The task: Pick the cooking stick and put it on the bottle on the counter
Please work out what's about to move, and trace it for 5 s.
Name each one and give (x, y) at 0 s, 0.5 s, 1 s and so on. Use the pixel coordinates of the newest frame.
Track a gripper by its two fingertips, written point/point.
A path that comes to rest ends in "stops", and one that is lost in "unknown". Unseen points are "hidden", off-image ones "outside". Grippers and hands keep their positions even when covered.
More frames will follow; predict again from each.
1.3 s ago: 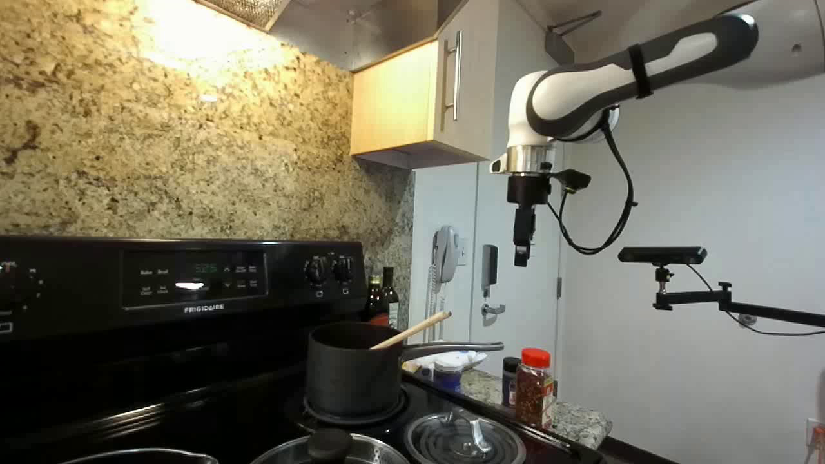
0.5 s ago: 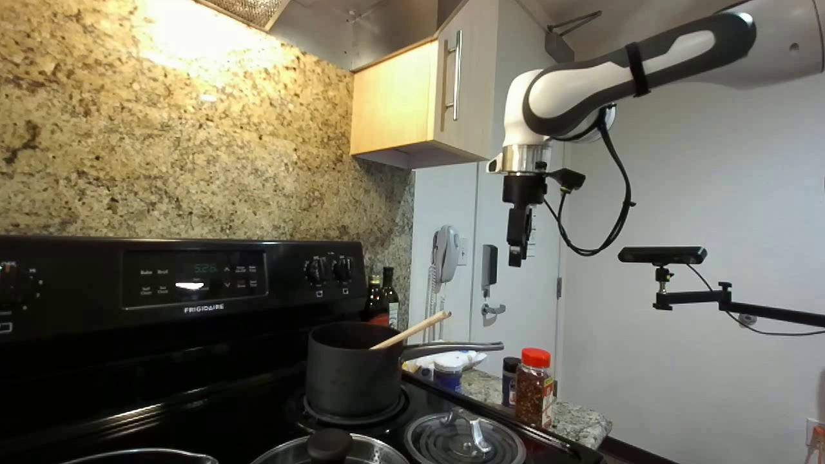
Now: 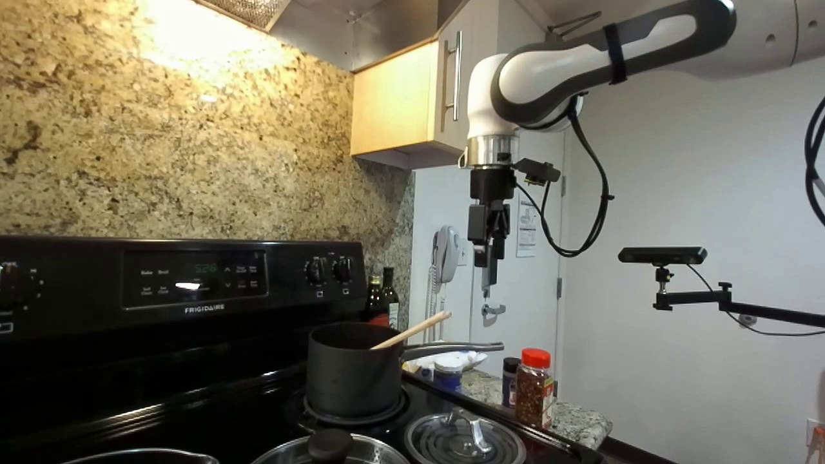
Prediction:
gripper: (498, 259)/(482, 267) (480, 272)/(461, 282) (480, 272)/(461, 282) (459, 286)/(440, 297) (437, 304)/(417, 318) (441, 310)/(421, 325) (433, 334)/(418, 347) (428, 339)/(423, 344) (423, 336)/(423, 336) (427, 329)/(420, 336) (429, 319)/(412, 333)

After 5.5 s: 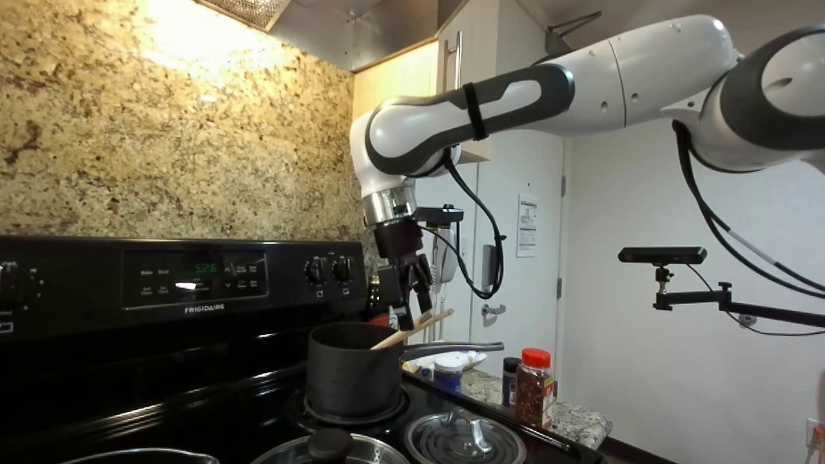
wooden cooking spatula: (387, 340) (387, 340) (388, 342) (390, 320) (393, 298) (432, 289) (459, 303) (462, 302) (491, 306) (513, 319) (528, 329)
gripper: (428, 314)/(409, 329) (424, 318)/(414, 328) (423, 321)/(418, 327) (424, 305)/(419, 310) (441, 268)/(435, 272) (480, 272)/(472, 275) (510, 297)/(501, 300) (509, 294)/(500, 297) (538, 299)/(529, 300) (566, 324)/(556, 325) (570, 325)/(560, 326)

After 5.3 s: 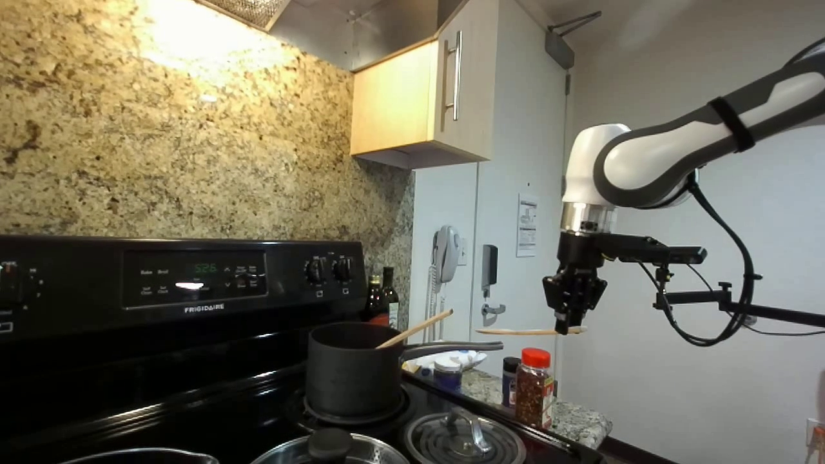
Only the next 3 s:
wooden cooking spatula: (530, 333) (538, 347) stops
gripper: (572, 331)/(562, 332) (581, 356)/(569, 357) (584, 363)/(572, 363) (588, 367)/(571, 367) (599, 363)/(564, 362) (623, 334)/(589, 335) (640, 305)/(618, 314)

